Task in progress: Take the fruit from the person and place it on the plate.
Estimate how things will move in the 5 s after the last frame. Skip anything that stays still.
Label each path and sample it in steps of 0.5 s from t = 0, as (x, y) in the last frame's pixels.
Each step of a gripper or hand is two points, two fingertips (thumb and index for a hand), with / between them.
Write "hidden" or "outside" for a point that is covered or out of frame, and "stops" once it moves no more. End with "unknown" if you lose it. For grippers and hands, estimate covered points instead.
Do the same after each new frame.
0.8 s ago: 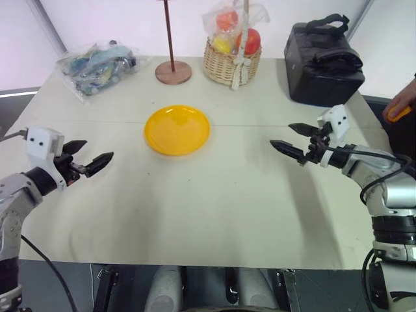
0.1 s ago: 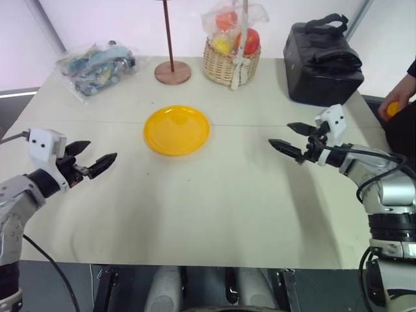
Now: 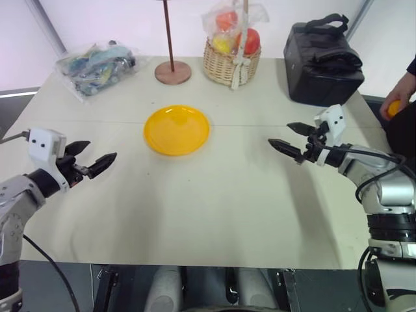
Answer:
orange cylindrical fruit piece: (396, 109) (294, 90) (191, 71) (156, 78) (152, 83) (150, 82) (148, 80) (161, 100) (173, 123) (172, 130) (171, 133)
left gripper: (90, 142)/(117, 153) (91, 139)/(118, 151) (92, 137)/(119, 149) (92, 137)/(120, 150) (92, 135)/(120, 148) (116, 97)/(143, 111) (138, 70)/(165, 83) (156, 92)/(179, 101) (162, 109)/(183, 117) (147, 96)/(170, 108) (124, 103)/(148, 118)
right gripper: (286, 125)/(268, 139) (287, 126)/(268, 141) (287, 128)/(268, 142) (285, 128)/(267, 142) (265, 120)/(250, 138) (252, 117)/(238, 135) (254, 119)/(238, 137) (253, 120)/(238, 138) (253, 122)/(237, 139) (257, 123)/(240, 140) (261, 125)/(244, 140)
human hand: (400, 111)/(387, 119) (295, 87)/(287, 91) (191, 64)/(186, 63) (154, 71)/(156, 72) (151, 75)/(154, 77) (149, 74)/(154, 76) (148, 72)/(154, 75) (249, 94)/(258, 103) (367, 123)/(372, 128) (394, 127)/(398, 132) (411, 127)/(413, 134)

